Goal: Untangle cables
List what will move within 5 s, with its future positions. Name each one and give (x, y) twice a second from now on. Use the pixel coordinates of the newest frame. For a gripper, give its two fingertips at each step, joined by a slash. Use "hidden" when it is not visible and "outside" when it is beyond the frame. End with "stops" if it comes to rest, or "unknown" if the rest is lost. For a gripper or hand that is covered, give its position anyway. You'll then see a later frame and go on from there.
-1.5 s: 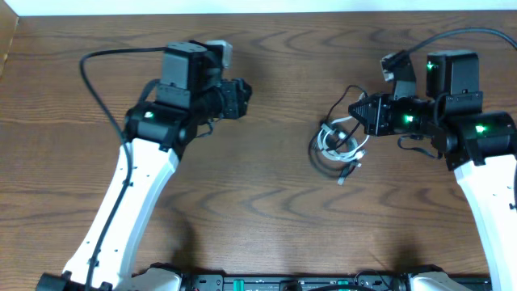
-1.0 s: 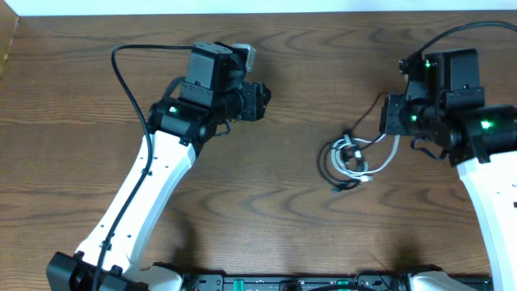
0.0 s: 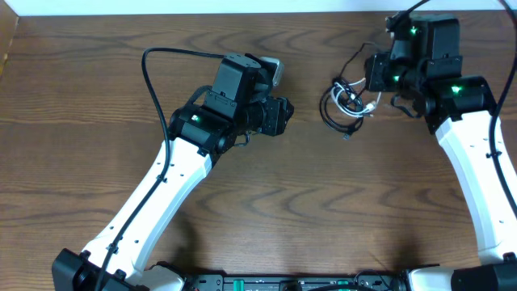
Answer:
black cable: (344, 103) (346, 106) (348, 108) (349, 109) (349, 109) (349, 109) (342, 111) (332, 114) stops
white cable: (352, 99) (351, 98) (350, 97) (350, 97) (350, 97) (350, 99) (345, 102) (338, 106) stops
robot's left gripper: (272, 104)/(292, 110) (271, 108)/(291, 113) (271, 108)/(291, 114) (270, 111)/(290, 116) (268, 115)/(288, 120) (268, 118)/(287, 123) (268, 117)/(287, 122) (281, 119)/(300, 124) (285, 113)/(305, 119) stops
robot's right gripper: (365, 64)/(370, 65) (352, 87)/(393, 91) (343, 95)/(368, 95) (326, 98)/(347, 96) (325, 100)/(341, 99) (333, 101)/(341, 101) (335, 94)/(335, 94) (360, 58)/(360, 58) (344, 73)/(357, 73) (323, 92)/(339, 92) (308, 98)/(324, 99)

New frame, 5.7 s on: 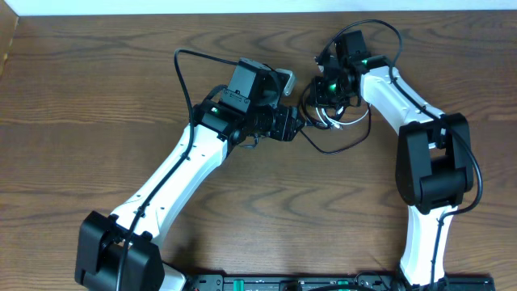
black cable: (331, 114) (317, 107) (322, 107) (325, 107) (325, 107) (314, 104) (287, 128) (274, 128) (281, 124) (267, 126) (288, 131)
white cable: (337, 106) (321, 89) (334, 93) (336, 95) (337, 95) (331, 92) (300, 104) (279, 115) (285, 117) (268, 122) (289, 129)
robot's left gripper: (284, 116)/(304, 123) (279, 121)/(298, 128) (276, 124)/(300, 133) (293, 119)/(316, 130) (322, 140)/(336, 149) (305, 139)/(306, 139) (229, 106)/(231, 106) (239, 105)/(241, 105) (269, 95)/(270, 96) (273, 88)/(274, 89) (283, 94)/(285, 94)
robot's right gripper: (307, 101)/(307, 101) (324, 79)/(324, 79) (333, 69)/(333, 69) (333, 70)/(333, 70) (333, 70)/(333, 70) (341, 70)/(341, 70) (394, 64)/(394, 64) (386, 76)/(396, 78) (361, 90)/(372, 89) (320, 111)/(331, 109) (293, 122)/(301, 119)

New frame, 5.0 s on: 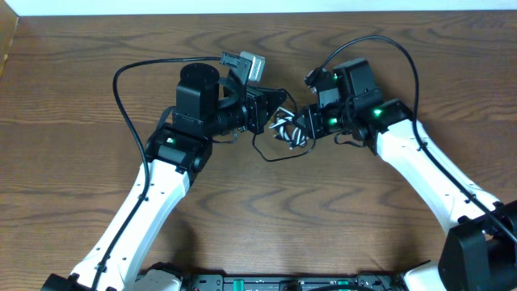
black cable: (288, 131) (276, 131) (277, 133) (308, 121) (330, 118) (313, 136) (275, 152) (267, 154) (276, 149) (284, 145) (286, 141)
white cable: (289, 129) (277, 128) (277, 130) (318, 111) (343, 106) (321, 125) (282, 145) (278, 146) (282, 142) (286, 138) (284, 135)
robot's left gripper: (283, 94)/(285, 94) (284, 94)/(285, 95) (284, 94)/(285, 95) (277, 105)/(278, 106) (269, 116)/(270, 116) (250, 134)/(252, 134) (221, 134)/(222, 134) (230, 125)/(231, 125) (254, 117)/(255, 118) (273, 111)/(274, 111) (273, 109)/(274, 109)
robot's right gripper: (293, 122)/(301, 119) (291, 125)/(296, 124) (289, 128)/(290, 128) (310, 120)/(310, 120) (368, 93)/(368, 93) (381, 85)/(381, 85) (434, 82)/(434, 82) (397, 92)/(411, 97) (327, 118)/(340, 119) (307, 135)/(320, 138) (305, 141)/(321, 147)

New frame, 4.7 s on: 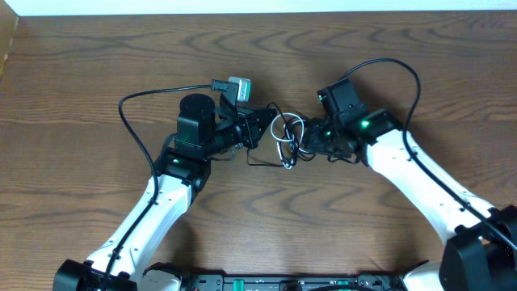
black cable: (288, 143) (284, 142) (281, 146) (277, 150) (305, 139) (321, 132) (317, 131) (295, 139) (245, 154) (256, 158) (284, 158)
white cable: (288, 137) (283, 136) (280, 142) (278, 149) (312, 134) (324, 126) (307, 128) (279, 131) (225, 132) (229, 134) (267, 134)
robot's left gripper: (273, 110)/(275, 111) (274, 109)/(275, 110) (275, 112)/(276, 113) (275, 117)/(276, 118) (260, 118)/(261, 118) (236, 111)/(237, 111) (203, 103)/(204, 103) (163, 106)/(164, 105) (172, 110)/(173, 109) (234, 104)/(235, 104) (268, 94)/(269, 94)
robot's right gripper: (303, 140)/(319, 145) (305, 142)/(321, 149) (300, 137)/(315, 145) (305, 143)/(305, 143) (367, 120)/(367, 120) (417, 131)/(417, 131) (435, 136)/(435, 136) (459, 145)/(459, 145) (433, 128)/(439, 134) (367, 122)/(381, 126) (313, 133)/(327, 130)

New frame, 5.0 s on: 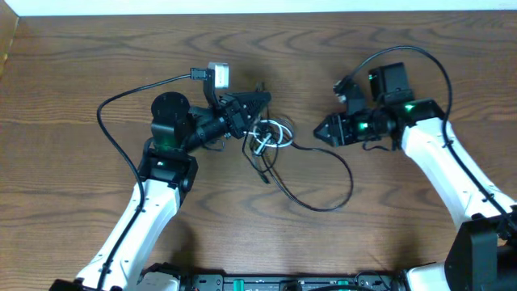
black cable: (284, 158) (286, 160) (287, 162) (288, 163) (288, 164) (290, 164) (293, 163) stops
white cable: (267, 134) (268, 138) (269, 142) (270, 145) (270, 147) (271, 146) (274, 142) (276, 138) stops
robot's left gripper: (268, 94)/(269, 94) (265, 91)/(266, 92) (266, 93)/(267, 94) (271, 96)/(272, 96) (272, 98)/(273, 98) (268, 112)/(269, 112) (247, 120)/(249, 120) (246, 120)/(247, 120) (250, 122)/(251, 122) (252, 123)/(253, 123) (254, 122)/(255, 123)
robot's right gripper: (313, 133)/(327, 130) (286, 141)/(294, 138) (278, 145)/(288, 143) (284, 139)/(295, 137) (288, 142)/(290, 142) (294, 133)/(294, 133) (339, 100)/(339, 100) (315, 123)/(329, 122) (306, 128)/(319, 123) (300, 123)/(312, 117) (295, 127)/(300, 125)

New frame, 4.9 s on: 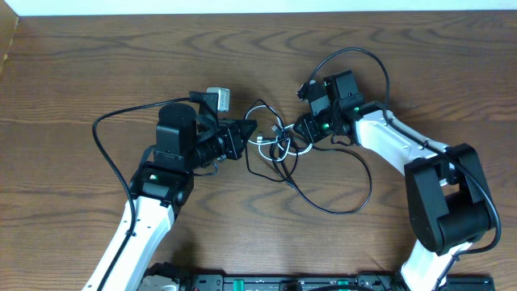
black cable: (296, 162) (295, 162) (305, 157) (312, 154) (307, 158) (307, 158) (307, 158) (322, 161) (295, 153) (238, 150) (240, 153)
white cable: (276, 137) (276, 137) (288, 129) (299, 135) (289, 145) (288, 145) (288, 145) (312, 150) (328, 149) (311, 139) (291, 141)
robot's left gripper: (254, 122)/(255, 123) (254, 122)/(255, 123) (252, 123)/(253, 123) (246, 125)/(247, 125) (241, 123)/(242, 123) (241, 123)/(242, 123) (241, 123)/(243, 123) (241, 123)/(243, 123) (198, 111)/(199, 111) (134, 113)/(136, 112) (145, 112)/(146, 112)
robot's right gripper: (295, 128)/(304, 123) (297, 126)/(297, 126) (320, 97)/(320, 97) (371, 80)/(371, 80) (366, 111)/(376, 112) (324, 136)/(334, 136) (319, 145)/(329, 144) (361, 152)/(361, 152) (418, 158)/(418, 158) (437, 162)/(437, 162) (392, 142)/(400, 145)

